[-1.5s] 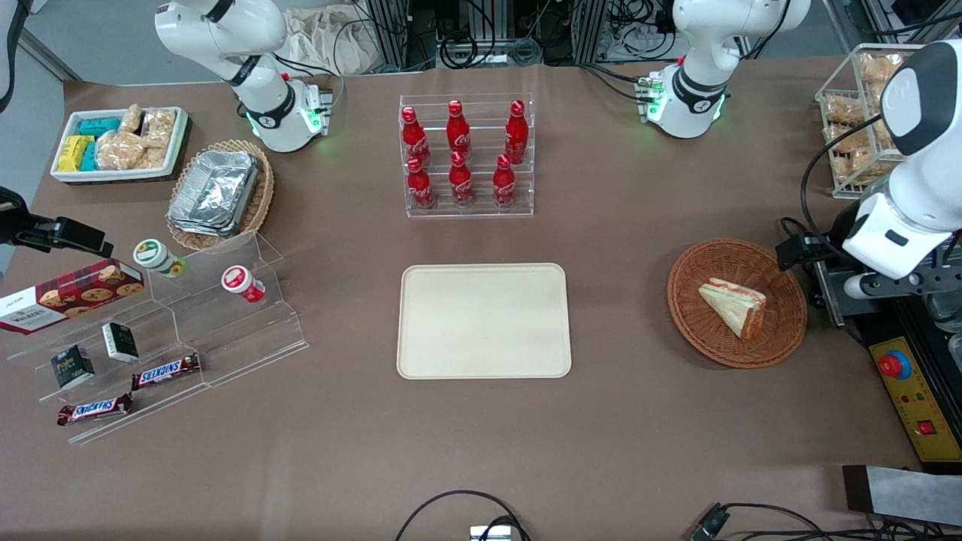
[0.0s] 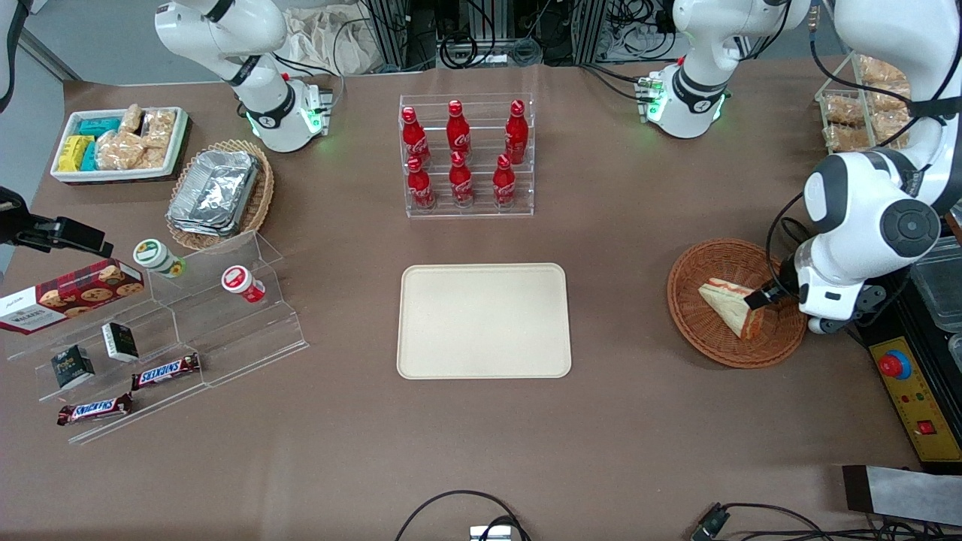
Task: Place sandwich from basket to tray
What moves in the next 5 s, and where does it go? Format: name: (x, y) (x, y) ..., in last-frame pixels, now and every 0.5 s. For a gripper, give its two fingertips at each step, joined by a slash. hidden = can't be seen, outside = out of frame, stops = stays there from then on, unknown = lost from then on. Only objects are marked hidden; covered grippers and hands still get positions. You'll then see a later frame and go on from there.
wrapped triangular sandwich: (735, 305) (735, 305) (735, 305) (734, 303) (741, 301) (757, 300) (756, 310) hidden hidden hidden hidden
gripper: (751, 300)/(786, 277) (740, 302)/(777, 283) (740, 305)/(775, 286) (733, 308)/(765, 289) (740, 307)/(753, 299) (773, 302)/(787, 296) (714, 308)/(724, 306) (602, 323)/(612, 322) (560, 331)/(569, 330) (545, 322)/(554, 322) (534, 330)/(571, 327)

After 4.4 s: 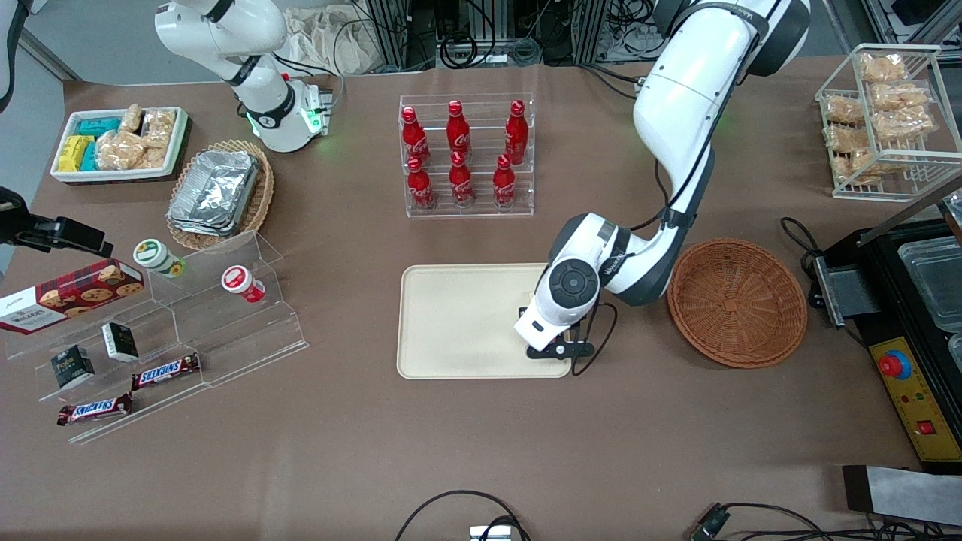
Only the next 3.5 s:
gripper: (544, 321)/(553, 321) (536, 328)/(566, 326) (575, 320)/(621, 314) (658, 265)/(708, 257) (750, 257)/(803, 248) (781, 276)/(836, 267) (770, 275)/(826, 268) (762, 275)/(820, 270)

